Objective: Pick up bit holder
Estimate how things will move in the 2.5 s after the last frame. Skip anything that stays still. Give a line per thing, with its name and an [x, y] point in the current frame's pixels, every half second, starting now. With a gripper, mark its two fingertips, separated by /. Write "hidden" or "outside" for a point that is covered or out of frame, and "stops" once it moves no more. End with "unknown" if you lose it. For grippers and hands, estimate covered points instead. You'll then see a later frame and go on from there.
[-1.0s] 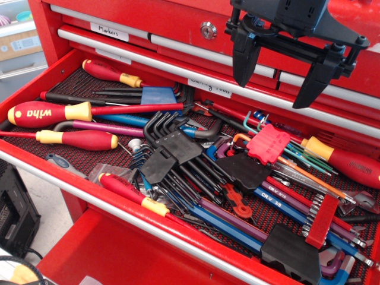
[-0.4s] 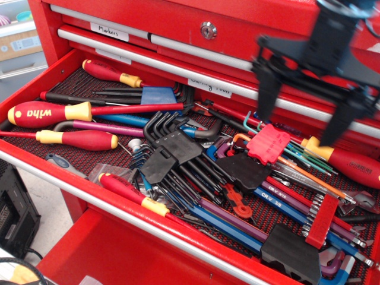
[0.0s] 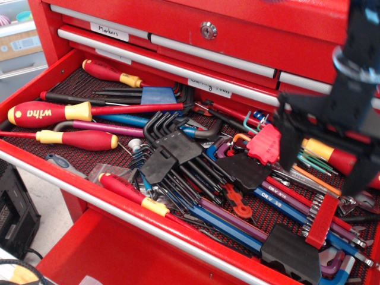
red bit holder with bits: [319, 220] [319, 220] [319, 220] [322, 223] [325, 221] [312, 162]
black robot gripper: [286, 169]/[344, 195] [293, 194]/[345, 221] [299, 220]/[346, 246] [301, 224]/[332, 241] [304, 220]/[336, 238] [290, 162]/[322, 182]

